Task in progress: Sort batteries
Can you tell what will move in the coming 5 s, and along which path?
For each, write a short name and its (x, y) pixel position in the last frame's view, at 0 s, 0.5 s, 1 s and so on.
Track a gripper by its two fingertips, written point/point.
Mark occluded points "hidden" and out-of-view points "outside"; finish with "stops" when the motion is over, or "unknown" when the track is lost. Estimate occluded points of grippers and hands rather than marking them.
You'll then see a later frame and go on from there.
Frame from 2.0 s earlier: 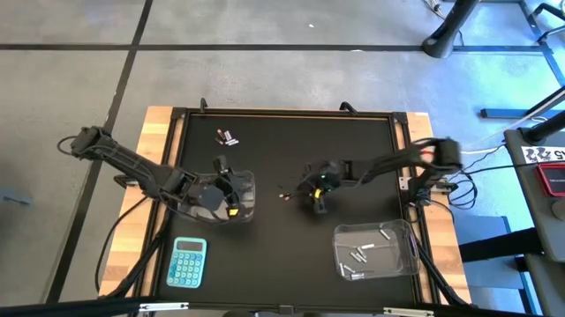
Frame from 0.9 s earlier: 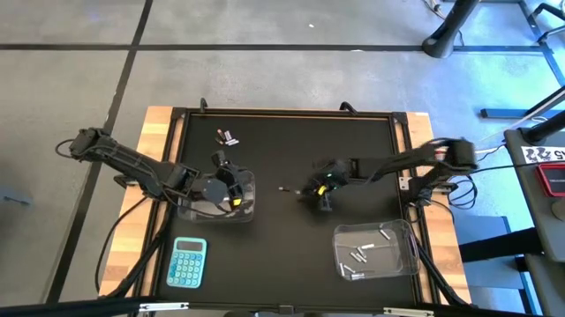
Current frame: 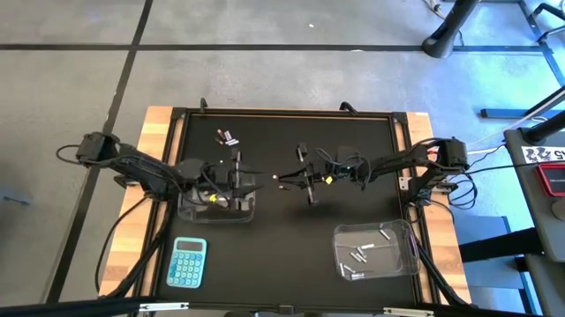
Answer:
black and copper battery: (284, 188) (283, 192) (283, 195) (283, 200) (282, 205) (281, 212) (281, 219) (280, 227) (279, 233) hidden hidden
left gripper: (264, 173)/(264, 186) (277, 170)/(276, 183) (276, 174)/(276, 179) (263, 178)/(264, 182) (221, 195)/(222, 199) (218, 200)/(220, 203) (219, 201)/(222, 206) (223, 193)/(225, 204) (233, 179)/(234, 190) (236, 178)/(239, 190) (246, 173)/(250, 186)
right gripper: (278, 176)/(278, 180) (278, 175)/(278, 180) (278, 174)/(278, 180) (277, 166)/(277, 176) (282, 158)/(280, 170) (281, 158)/(280, 171) (282, 165)/(283, 177) (283, 198)/(287, 209) (277, 226)/(282, 237) (282, 220)/(284, 226) (287, 180)/(287, 185)

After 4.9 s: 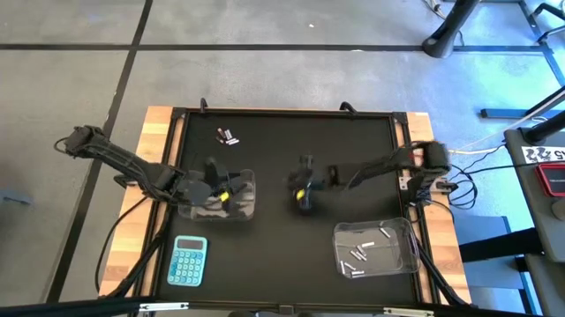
black and copper battery: hidden hidden (276, 172) hidden hidden hidden hidden (224, 206) stops
left gripper: (242, 174)/(246, 187) (260, 167)/(262, 181) (272, 164)/(273, 178) (259, 172)/(260, 181) (246, 180)/(247, 184) (232, 189)/(233, 197) (221, 189)/(223, 198) (221, 154)/(228, 162) (223, 147)/(231, 153) (225, 141)/(233, 146) (226, 140)/(234, 144)
right gripper: (288, 181)/(289, 186) (281, 176)/(282, 180) (277, 170)/(277, 175) (278, 164)/(278, 173) (280, 158)/(280, 172) (281, 159)/(280, 173) (282, 160)/(281, 173) (282, 161)/(281, 173) (282, 161)/(281, 173) (281, 161)/(280, 174) (277, 163)/(277, 176)

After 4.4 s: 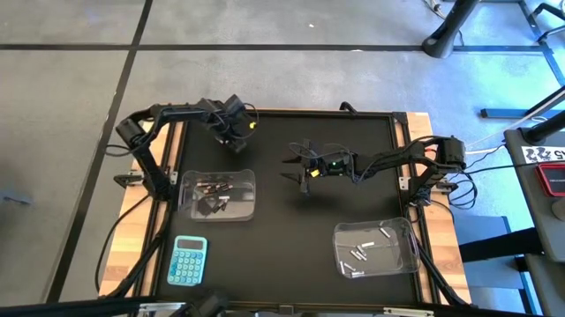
silver battery: hidden hidden hidden (247, 165) (253, 177) (252, 176) (290, 168) hidden hidden hidden (378, 241)
silver battery: hidden hidden hidden (245, 155) (250, 162) (253, 169) (251, 154) (243, 144) (236, 134) stops
left gripper: (225, 142)/(233, 146) (226, 140)/(234, 145) (226, 139)/(234, 143) (225, 140)/(233, 145) (218, 152)/(223, 159) (219, 157)/(224, 164) (224, 164)/(229, 172) (233, 168)/(237, 175) (243, 172)/(245, 178) (245, 170)/(246, 177) (245, 166)/(246, 172)
right gripper: (282, 161)/(281, 173) (278, 163)/(278, 175) (275, 164)/(275, 177) (269, 166)/(270, 179) (254, 170)/(257, 180) (253, 173)/(255, 180) (291, 166)/(292, 171) (324, 201)/(327, 207) (357, 237)/(362, 243) (359, 238)/(365, 247) (317, 173)/(317, 184)

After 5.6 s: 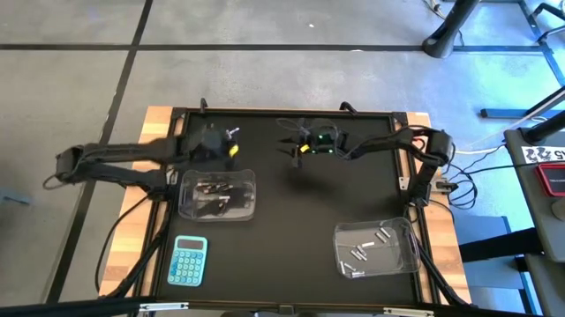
silver battery: (234, 131) hidden hidden hidden hidden (308, 180) (309, 181) (308, 179) (318, 182) (335, 188) hidden
left gripper: (222, 151)/(227, 158) (225, 143)/(230, 150) (227, 136)/(233, 141) (249, 144)/(254, 148) (284, 162)/(286, 166) (306, 178)/(307, 183) (307, 175)/(308, 186) (273, 165)/(276, 175) (248, 166)/(251, 175) (241, 176)/(245, 185) (241, 177)/(245, 186)
right gripper: (277, 140)/(276, 150) (282, 157)/(283, 167) (288, 173)/(289, 183) (304, 174)/(305, 184) (328, 165)/(327, 174) (328, 169)/(328, 180) (313, 173)/(313, 183) (309, 175)/(310, 182) (317, 179)/(318, 185) (342, 210)/(344, 215) (352, 249)/(356, 255)

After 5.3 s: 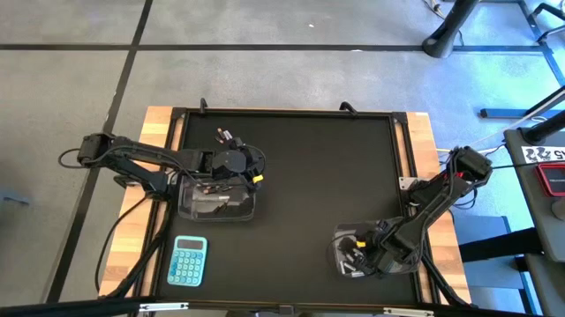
silver battery: (228, 135) (228, 135) hidden hidden hidden hidden hidden hidden hidden hidden (313, 180)
black and copper battery: (219, 140) (219, 140) (219, 140) (219, 140) (219, 140) (218, 141) (216, 143) (211, 148) (204, 154) (199, 159) hidden
left gripper: (241, 177)/(245, 186) (241, 177)/(245, 186) (234, 159)/(239, 166) (225, 137)/(233, 141) (222, 136)/(231, 138) (223, 133)/(230, 136) (226, 134)/(231, 137) (228, 133)/(233, 136) (249, 139)/(253, 142) (298, 166)/(300, 171) (309, 175)/(310, 181)
right gripper: (348, 254)/(354, 262) (355, 235)/(361, 243) (335, 196)/(337, 206) (308, 153)/(306, 164) (296, 152)/(293, 163) (296, 152)/(293, 163) (296, 152)/(293, 163) (298, 153)/(296, 164) (313, 156)/(311, 167) (331, 160)/(328, 171) (332, 170)/(330, 180)

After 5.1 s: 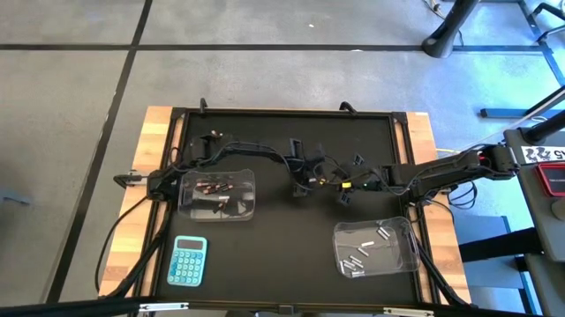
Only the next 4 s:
silver battery: (313, 180) (311, 182) (311, 182) (323, 181) (350, 202) hidden (362, 259) (360, 260) (357, 261)
left gripper: (312, 177)/(313, 183) (285, 152)/(289, 160) (235, 160)/(239, 168) (222, 174)/(227, 182) (226, 177)/(230, 185) (226, 178)/(230, 186) (226, 178)/(230, 186) (220, 164)/(225, 172) (210, 149)/(214, 157)
right gripper: (332, 172)/(330, 182) (315, 177)/(315, 187) (310, 179)/(311, 185) (321, 178)/(322, 183) (351, 216)/(353, 221) (351, 247)/(355, 254) (353, 239)/(358, 247) (333, 200)/(336, 207) (301, 163)/(301, 167)

